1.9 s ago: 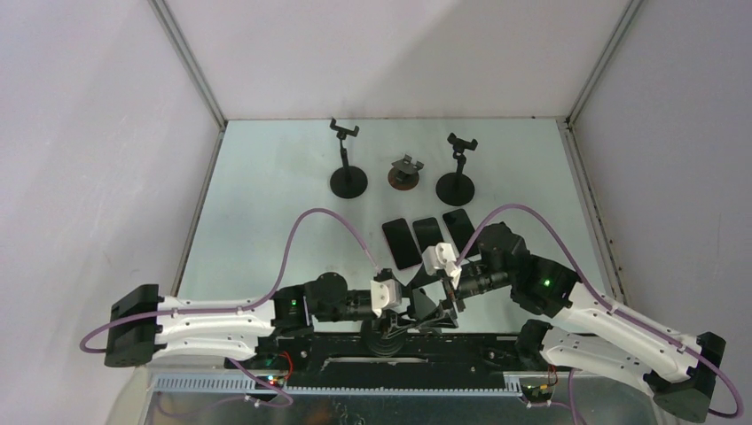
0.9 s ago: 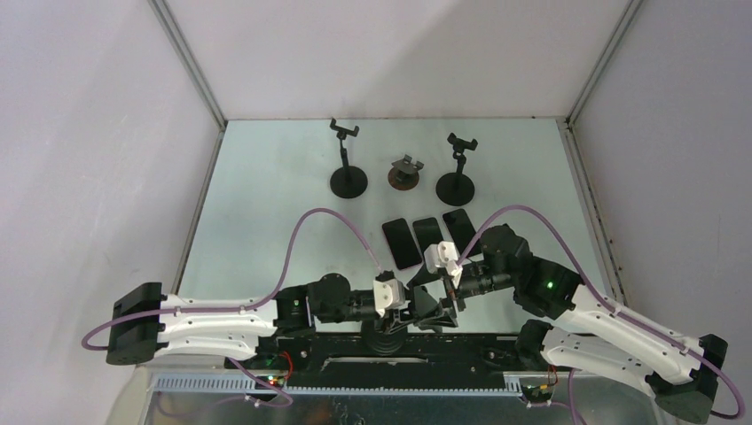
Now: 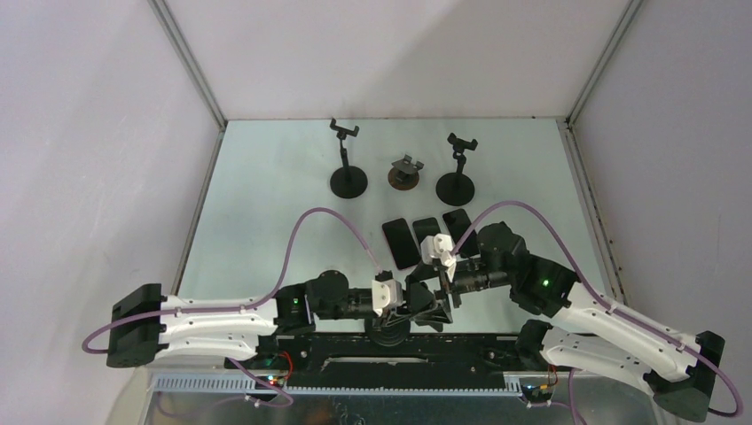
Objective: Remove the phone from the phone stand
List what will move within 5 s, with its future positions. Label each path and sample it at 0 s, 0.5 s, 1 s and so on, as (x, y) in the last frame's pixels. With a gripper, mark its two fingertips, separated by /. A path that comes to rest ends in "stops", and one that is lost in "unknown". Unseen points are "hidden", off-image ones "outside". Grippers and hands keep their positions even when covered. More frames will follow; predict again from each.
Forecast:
robot's left gripper: (422, 305)/(423, 312) (423, 301)/(424, 308) (423, 299)/(424, 306) (422, 297)/(423, 304) (420, 299)/(421, 307) (421, 309)/(422, 316) (421, 317)/(421, 325) (421, 318)/(421, 330) (422, 315)/(422, 331) (421, 312)/(421, 330) (420, 313)/(420, 323)
robot's right gripper: (407, 315)/(404, 283) (408, 307)/(402, 277) (406, 302)/(399, 275) (408, 296)/(400, 272) (414, 301)/(404, 275) (422, 309)/(409, 283) (422, 319)/(410, 292) (417, 327)/(406, 298) (414, 327)/(403, 297) stops

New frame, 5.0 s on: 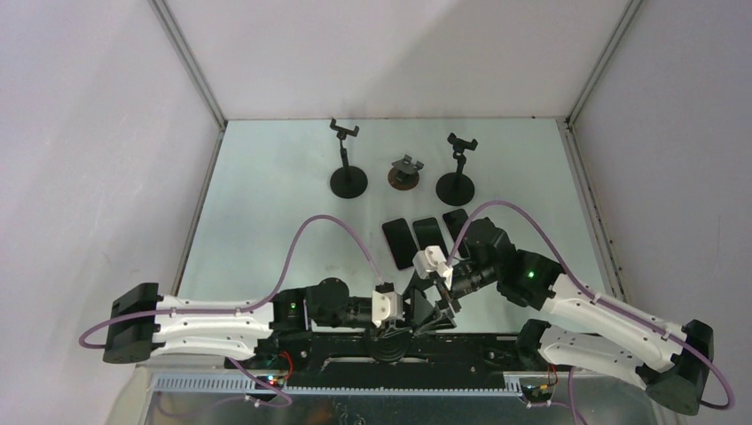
black phone: (421, 312) (422, 309) (423, 306) (423, 302) (422, 298) (422, 293) (422, 288) (425, 300) (427, 313) stops
black round-base phone stand: (395, 331) (396, 327) (398, 323) (398, 321) (398, 319) (397, 318) (397, 316) (399, 322) (401, 328) stops
robot's left gripper: (420, 313)/(420, 323) (420, 307)/(421, 317) (419, 304)/(421, 314) (419, 304)/(421, 314) (420, 306)/(421, 316) (418, 298)/(419, 308) (417, 295)/(419, 305) (422, 303)/(423, 311) (422, 324)/(422, 331) stops
robot's right gripper: (412, 330)/(400, 301) (411, 325)/(407, 283) (407, 322)/(409, 280) (405, 318)/(407, 282) (405, 314)/(408, 280) (407, 300)/(404, 270) (405, 295)/(399, 265) (417, 299)/(408, 272) (426, 320)/(416, 290) (415, 332)/(410, 299) (407, 326)/(405, 294)

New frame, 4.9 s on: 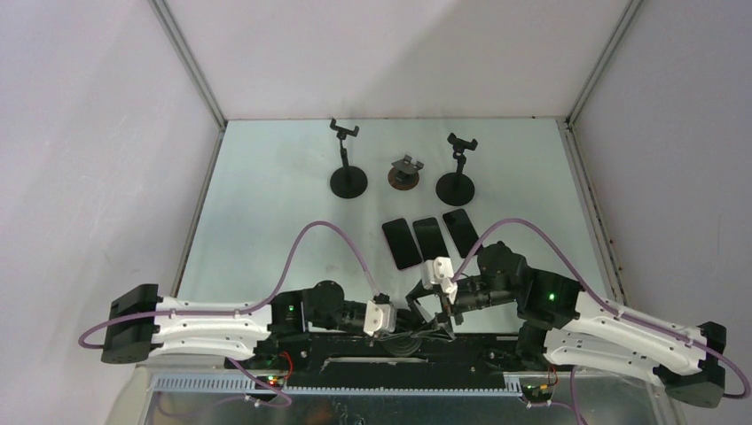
black phone: (425, 315) (423, 302) (421, 294) (419, 285) (419, 274) (418, 270) (419, 269) (420, 269) (423, 271) (421, 270) (414, 263)
black round-base phone stand: (405, 330) (404, 323) (402, 315) (403, 309) (404, 304) (404, 302) (406, 301) (407, 301) (409, 303) (406, 302) (397, 297)
robot's left gripper: (419, 330)/(419, 333) (415, 307)/(415, 309) (412, 299)/(412, 299) (418, 292)/(420, 296) (420, 287)/(420, 287) (422, 285)/(429, 298) (426, 286)/(434, 304) (425, 279)/(434, 297) (428, 286)/(430, 292) (419, 278)/(421, 281) (405, 267)/(406, 268)
robot's right gripper: (409, 330)/(405, 298) (404, 276)/(405, 275) (407, 271)/(407, 270) (410, 267)/(410, 266) (420, 255)/(421, 254) (428, 256)/(430, 255) (429, 259)/(430, 259) (420, 261)/(421, 260) (412, 269)/(424, 261) (421, 285)/(446, 261) (416, 299)/(434, 279)

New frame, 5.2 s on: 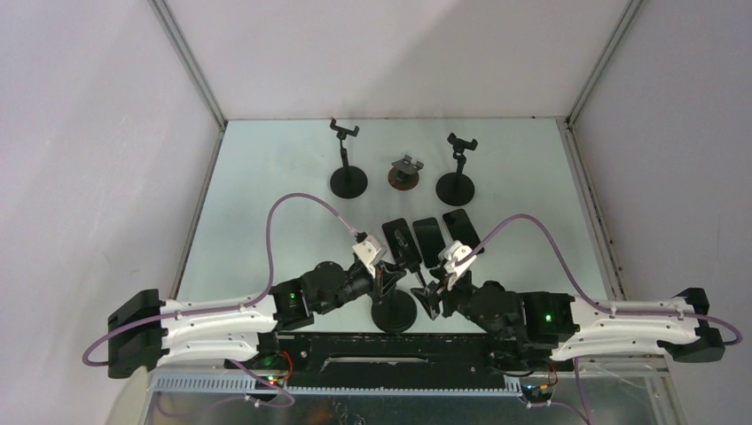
black phone: (412, 262) (409, 261) (408, 261) (407, 264) (405, 265) (402, 265) (402, 264) (399, 256) (396, 248) (404, 251) (410, 259)
black round-base phone stand: (396, 297) (395, 298) (395, 298) (395, 299) (395, 299) (395, 298) (394, 297) (389, 289) (384, 281) (393, 287) (401, 296)
robot's left gripper: (405, 268)/(405, 269) (403, 267)/(403, 267) (402, 271)/(403, 271) (404, 269)/(415, 284) (402, 269)/(410, 279) (399, 267)/(412, 282) (405, 273)/(409, 277) (405, 266)/(409, 271) (400, 257)/(405, 262) (410, 266)/(413, 271) (414, 283)/(416, 288)
robot's right gripper: (412, 288)/(429, 272) (411, 283)/(424, 272) (409, 280)/(417, 272) (417, 273)/(417, 272) (413, 277)/(414, 277) (413, 280)/(413, 279) (414, 279)/(414, 278) (411, 267)/(411, 266) (402, 256)/(402, 255) (411, 260)/(411, 260) (417, 276)/(417, 275)

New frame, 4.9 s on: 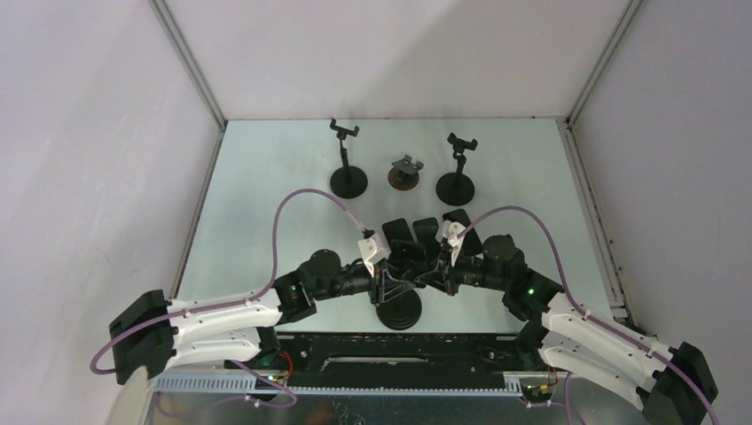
black phone: (409, 257) (413, 267) (416, 273) (409, 262) (410, 274) (412, 289) (412, 299) (407, 296) (403, 294) (405, 296) (407, 299)
black round-base phone stand: (401, 295) (404, 304) (407, 311) (411, 301) (408, 308) (397, 315) (389, 319) (381, 318) (374, 317) (382, 320) (388, 324)
robot's left gripper: (414, 280)/(416, 285) (417, 295)/(418, 301) (417, 298)/(418, 300) (414, 278)/(415, 280) (409, 291)/(410, 293) (402, 302)/(402, 303) (395, 303)/(395, 304) (390, 300)/(390, 300) (390, 298)/(390, 298) (390, 294)/(390, 294) (389, 279)/(395, 311)
robot's right gripper: (416, 273)/(416, 273) (422, 286)/(422, 286) (426, 283)/(426, 282) (428, 259)/(428, 259) (412, 282)/(441, 252) (420, 316)/(432, 273) (414, 315)/(425, 273) (401, 320)/(413, 282) (392, 320)/(404, 283) (392, 307)/(401, 283) (397, 319)/(405, 291)

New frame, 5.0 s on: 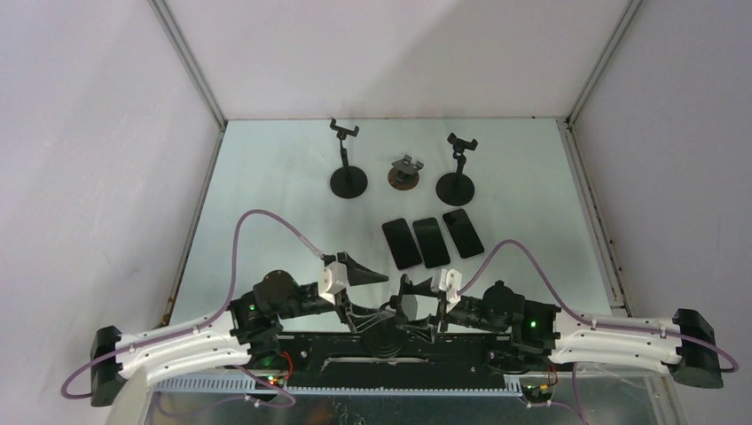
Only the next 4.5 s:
black phone: (407, 301) (407, 306) (408, 310) (408, 309) (409, 308) (410, 297) (410, 291) (415, 291) (419, 296) (393, 267)
black round-base phone stand: (388, 325) (389, 330) (390, 335) (390, 334) (390, 332) (394, 325) (395, 320) (396, 319) (402, 320) (410, 329)
robot's left gripper: (390, 279)/(395, 312) (397, 298)/(397, 330) (402, 300)/(402, 328) (404, 314)/(403, 323) (405, 312)/(405, 323) (409, 302)/(409, 313) (411, 299)/(413, 309) (415, 302)/(417, 312) (417, 306)/(419, 317) (416, 353)/(415, 359)
robot's right gripper: (397, 321)/(404, 291) (403, 330)/(406, 300) (402, 333)/(404, 302) (400, 334)/(402, 303) (402, 328)/(404, 298) (405, 315)/(405, 285) (408, 308)/(404, 280) (408, 314)/(400, 286) (416, 317)/(409, 288) (423, 267)/(427, 253)

